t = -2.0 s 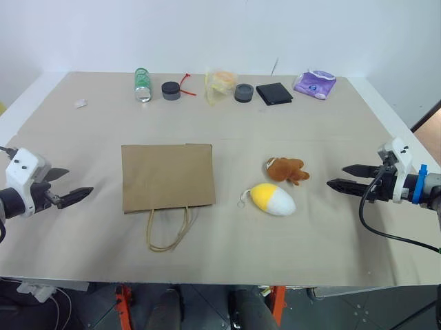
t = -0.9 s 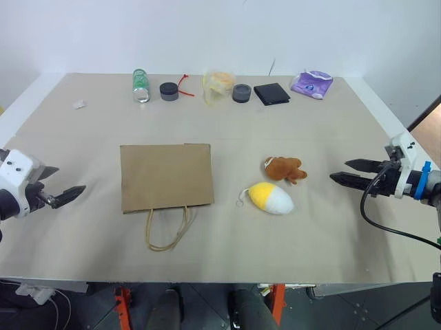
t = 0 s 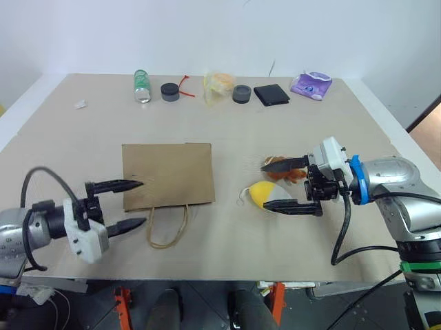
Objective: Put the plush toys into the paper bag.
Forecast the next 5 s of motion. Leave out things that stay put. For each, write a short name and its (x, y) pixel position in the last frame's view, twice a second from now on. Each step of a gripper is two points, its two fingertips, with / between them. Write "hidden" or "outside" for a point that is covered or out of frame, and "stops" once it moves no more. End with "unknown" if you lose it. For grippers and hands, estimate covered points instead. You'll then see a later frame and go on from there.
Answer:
brown paper bag: (167, 178) (167, 178) (167, 178) (167, 178) (167, 178) (168, 174) (174, 165) (176, 162) (175, 160) (173, 157) (171, 157)
left gripper: (144, 184)/(147, 219) (143, 197)/(144, 228) (144, 197)/(146, 226) (152, 199)/(151, 230) (164, 208)/(161, 230) (165, 208)/(164, 215) (173, 183)/(172, 187) (174, 164)/(173, 168) (161, 139)/(161, 143) (149, 117)/(151, 120) (154, 115)/(157, 119)
right gripper: (263, 205)/(260, 168) (262, 207)/(262, 172) (261, 206)/(262, 171) (260, 206)/(262, 171) (259, 204)/(261, 171) (258, 204)/(261, 170) (237, 195)/(239, 174) (206, 184)/(208, 180) (193, 181)/(196, 178) (184, 181)/(188, 177) (182, 180)/(189, 173)

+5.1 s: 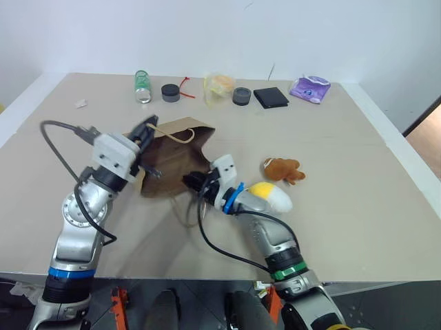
yellow and white plush toy: (271, 199) (267, 193) (261, 185) (233, 160) (178, 165) (179, 162) (177, 159) (174, 157) (173, 156) (175, 158) (176, 159)
brown plush toy: (285, 170) (285, 170) (285, 170) (285, 170) (285, 170) (285, 170) (285, 170) (274, 158) (215, 147) (195, 158) (196, 164)
left gripper: (155, 115)/(158, 118) (163, 124)/(165, 127) (164, 122)/(166, 125) (166, 119)/(168, 123) (170, 120)/(172, 123) (169, 118)/(171, 122) (166, 116)/(169, 120) (164, 114)/(166, 117) (164, 113)/(167, 115) (163, 111)/(166, 114) (161, 109)/(164, 112)
right gripper: (182, 179)/(189, 173) (207, 171)/(218, 164) (238, 174)/(246, 168) (231, 155)/(238, 149) (174, 158)/(183, 152) (184, 152)/(201, 142) (232, 162)/(244, 152) (253, 152)/(259, 146) (195, 139)/(202, 135) (168, 143)/(180, 135) (171, 159)/(183, 148)

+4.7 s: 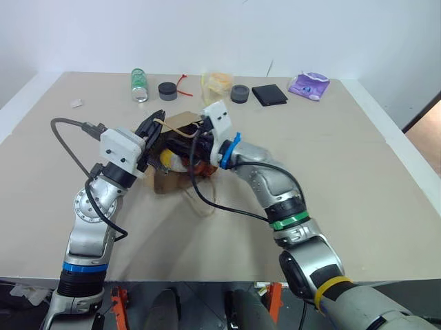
yellow and white plush toy: (176, 159) (175, 158) (174, 157) (176, 153) (176, 151) (174, 154) (173, 158) hidden hidden hidden hidden
brown plush toy: (198, 162) (195, 165) (192, 168) (195, 159) (197, 135) (192, 130) (188, 134) (183, 132) (175, 127) (174, 125) (173, 122)
left gripper: (163, 110)/(165, 113) (161, 109)/(163, 112) (158, 107)/(161, 111) (155, 105)/(158, 108) (146, 100)/(145, 101) (153, 109)/(133, 103) (154, 130)/(125, 121) (155, 155)/(128, 143) (163, 171)/(137, 157) (163, 164)/(148, 156) (163, 158)/(158, 156)
right gripper: (165, 142)/(181, 133) (174, 170)/(185, 159) (183, 198)/(188, 185) (202, 195)/(204, 185) (206, 147)/(208, 143) (198, 139)/(207, 111) (208, 155)/(217, 132) (192, 161)/(196, 154) (164, 157)/(166, 153) (161, 156)/(163, 152) (158, 155)/(160, 151)

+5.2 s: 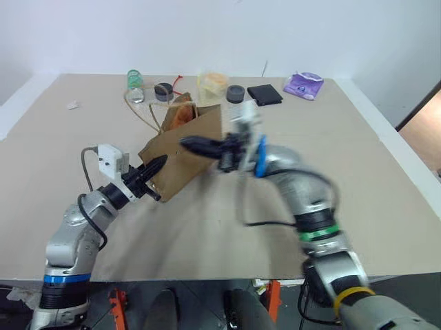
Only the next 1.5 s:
brown paper bag: (181, 148) (208, 210) (205, 205) (203, 204)
brown plush toy: (181, 120) (229, 195) (227, 190) (226, 189)
left gripper: (167, 155)/(164, 155) (183, 221)/(180, 218) (181, 226)/(168, 190) (120, 177)/(100, 155)
right gripper: (179, 142)/(182, 139) (260, 138)/(262, 134) (256, 144)/(258, 140) (283, 159)/(289, 144)

